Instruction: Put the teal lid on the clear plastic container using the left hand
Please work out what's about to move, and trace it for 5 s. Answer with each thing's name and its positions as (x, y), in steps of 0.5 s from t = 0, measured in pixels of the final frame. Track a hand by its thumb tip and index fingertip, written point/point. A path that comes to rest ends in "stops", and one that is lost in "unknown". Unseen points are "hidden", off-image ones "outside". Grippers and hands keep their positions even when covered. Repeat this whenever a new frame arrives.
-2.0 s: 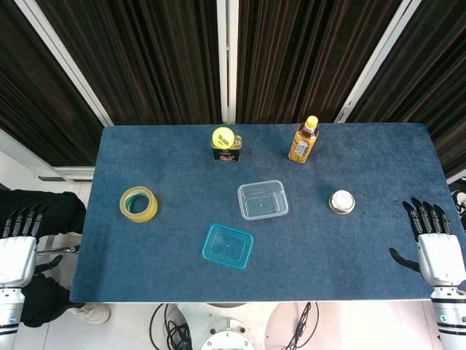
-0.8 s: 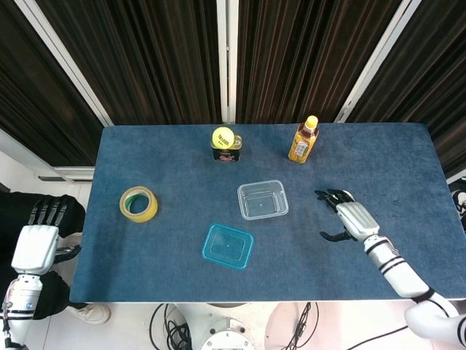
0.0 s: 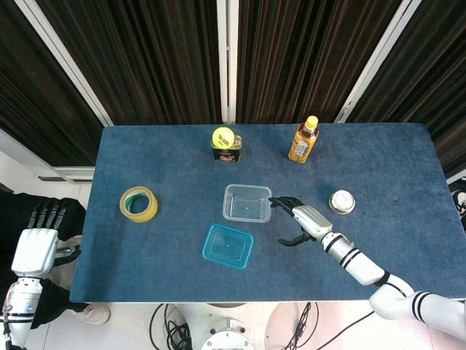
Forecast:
teal lid: (228, 246) (228, 246) (228, 246) (228, 246) (228, 246) (228, 246) (228, 246) (227, 245) (226, 245) (224, 231) (238, 211)
left robot hand: (80, 247)/(66, 204) (90, 251)/(88, 201) (148, 256)/(169, 218) (185, 265)/(215, 228) (198, 268)/(231, 230) (206, 268)/(236, 229) (210, 265)/(237, 228) (210, 263)/(236, 227) (208, 262)/(234, 225) (204, 251)/(229, 209) (220, 232)/(242, 188)
right robot hand: (278, 240)/(268, 198) (291, 236)/(281, 192) (343, 222)/(347, 175) (364, 226)/(375, 178) (371, 230)/(385, 183) (376, 232)/(392, 186) (378, 234)/(395, 188) stops

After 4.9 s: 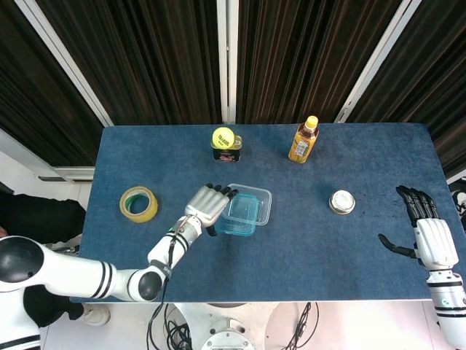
teal lid: (234, 214) (250, 204) (254, 205) (249, 204) (248, 205) (246, 205) (245, 202) stops
left robot hand: (215, 236)/(238, 191) (235, 223)/(256, 181) (238, 223)/(261, 184) (234, 221)/(257, 182) (233, 222)/(256, 183) (232, 222)/(254, 184) (229, 220)/(252, 181) (228, 223)/(253, 184) (225, 237)/(253, 206) (225, 241)/(254, 212) (221, 235)/(246, 202)
right robot hand: (379, 235)/(396, 187) (382, 236)/(400, 190) (387, 238)/(406, 192) (387, 238)/(408, 192) (387, 238)/(408, 192) (387, 238)/(407, 192) (388, 239)/(408, 193) (388, 241)/(408, 195) (380, 240)/(398, 193) stops

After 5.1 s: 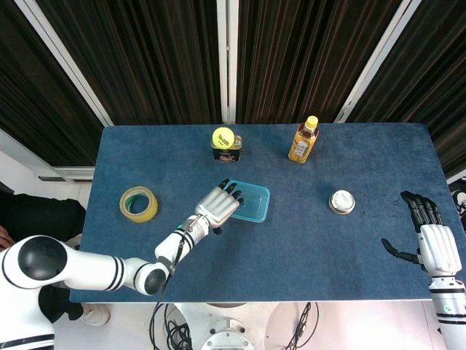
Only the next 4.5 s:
left robot hand: (220, 233)/(244, 200) (213, 233)/(236, 201) (213, 233)/(236, 201) (220, 222)/(242, 187) (218, 222)/(240, 189) (217, 225)/(238, 190) (213, 235)/(237, 202) (207, 243)/(232, 211) (204, 231)/(224, 196) (145, 205)/(141, 167)

